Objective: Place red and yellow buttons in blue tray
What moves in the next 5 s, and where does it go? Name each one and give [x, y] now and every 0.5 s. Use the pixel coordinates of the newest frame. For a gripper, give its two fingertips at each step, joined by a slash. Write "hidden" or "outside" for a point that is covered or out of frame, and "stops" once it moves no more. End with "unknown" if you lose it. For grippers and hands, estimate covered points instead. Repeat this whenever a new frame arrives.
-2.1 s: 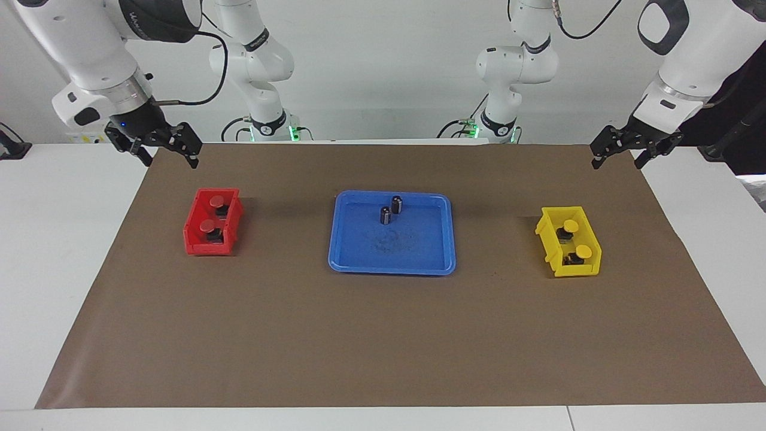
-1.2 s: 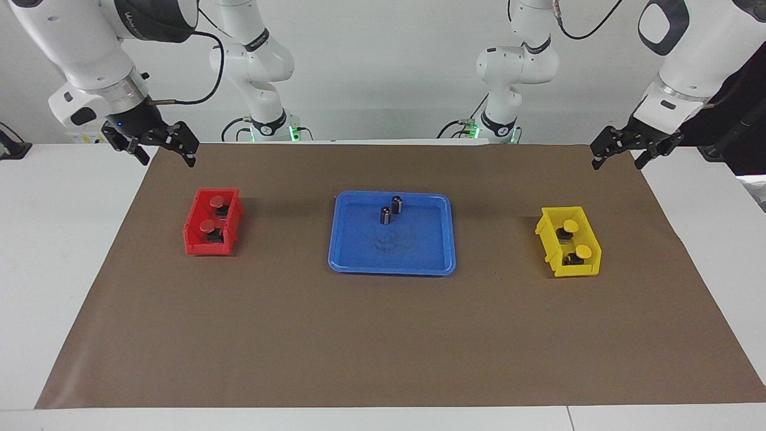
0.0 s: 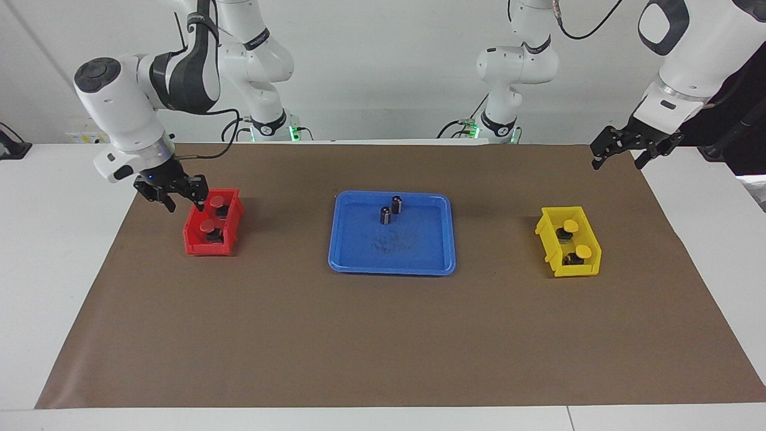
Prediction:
red push button: [211, 230] [211, 230] [211, 230] [211, 230] [210, 230] [206, 225] [251, 218] [341, 223] [378, 233] [389, 239] [389, 238]
robot's left gripper: [599, 166]/[638, 165] [599, 166]/[638, 165] [599, 166]/[638, 165] [599, 166]/[638, 165] [599, 166]/[638, 165] [601, 172]/[641, 170] [579, 219]/[609, 218] [577, 245]/[603, 244] [576, 250]/[601, 248] [572, 255]/[597, 254] [576, 257]/[590, 256]
robot's right gripper: [173, 211]/[200, 211] [184, 228]/[210, 228] [191, 232]/[216, 231] [194, 230]/[218, 230] [197, 229]/[219, 229] [191, 227]/[207, 226] [225, 211]/[243, 211] [363, 220]/[379, 221] [385, 234]/[399, 234] [381, 238]/[398, 239] [305, 226]/[344, 229]

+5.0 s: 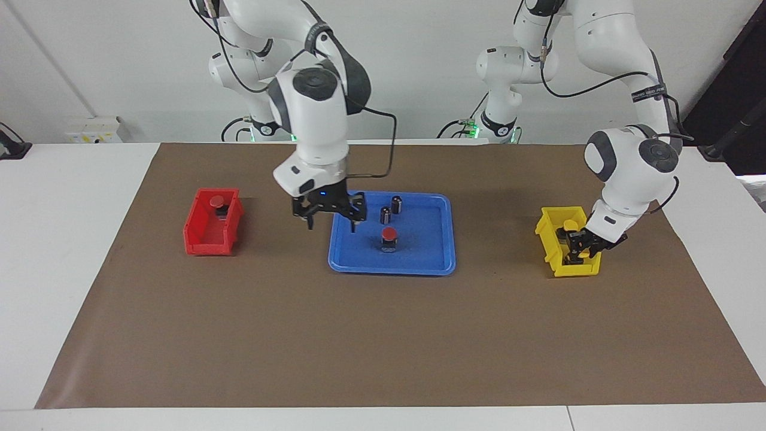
yellow push button: [578, 255] [570, 231] [468, 232] [431, 238] [419, 243] stops
robot's left gripper: [575, 257]/[590, 256] [578, 227]/[594, 225] [459, 233]/[474, 230] [423, 239]/[437, 236] [412, 245]/[426, 242] [414, 236]/[446, 228] [518, 204]/[557, 203] [586, 183]/[626, 185] [591, 187]/[630, 189] [590, 200]/[624, 201] [566, 220]/[588, 221]
robot's right gripper: [306, 226]/[345, 229] [215, 201]/[252, 202] [197, 204]/[227, 204] [203, 207]/[229, 207] [202, 208]/[226, 207] [203, 207]/[226, 206] [203, 206]/[227, 206] [201, 207]/[224, 207] [202, 207]/[224, 207] [204, 206]/[226, 206] [209, 206]/[223, 206]

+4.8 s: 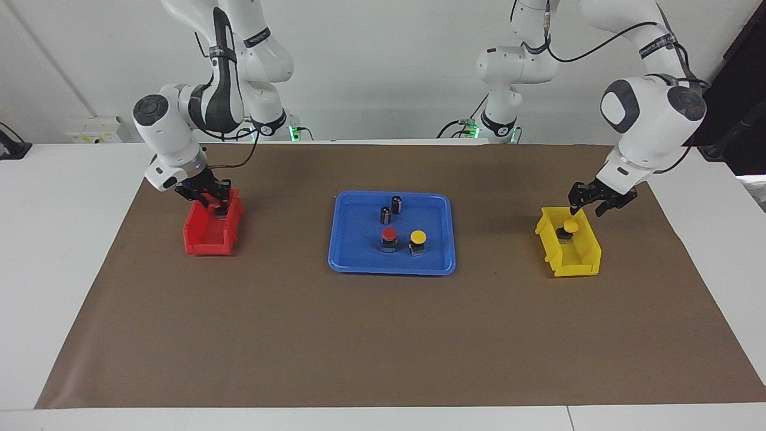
red push button: [219, 206] [213, 206] [219, 205] [322, 223] [352, 236] stops
yellow push button: [567, 230] [567, 230] [567, 231] [585, 221] [596, 207] [571, 208] [494, 220] [449, 229] [439, 237] stops
robot's left gripper: [574, 213]/[598, 214] [560, 224]/[581, 224] [563, 225]/[577, 226] [578, 219]/[593, 220] [603, 187]/[619, 188] [571, 199]/[587, 199] [482, 216]/[497, 214] [438, 223]/[452, 222] [431, 235]/[444, 233] [424, 237]/[452, 233] [426, 238]/[451, 234]
robot's right gripper: [207, 206]/[224, 206] [201, 204]/[216, 204] [203, 201]/[221, 200] [326, 224]/[342, 224] [342, 238]/[357, 238] [341, 239]/[356, 239] [310, 230]/[346, 232] [210, 189]/[253, 193] [151, 166]/[194, 169] [142, 165]/[185, 167] [144, 165]/[188, 166]

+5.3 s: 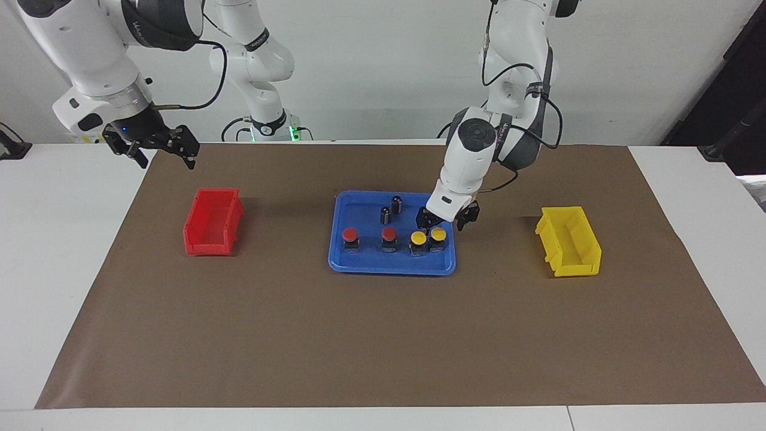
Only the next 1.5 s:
robot's left gripper: [427, 234]/[456, 230] [460, 212]/[494, 209] [550, 198]/[589, 200] [595, 168]/[637, 171]

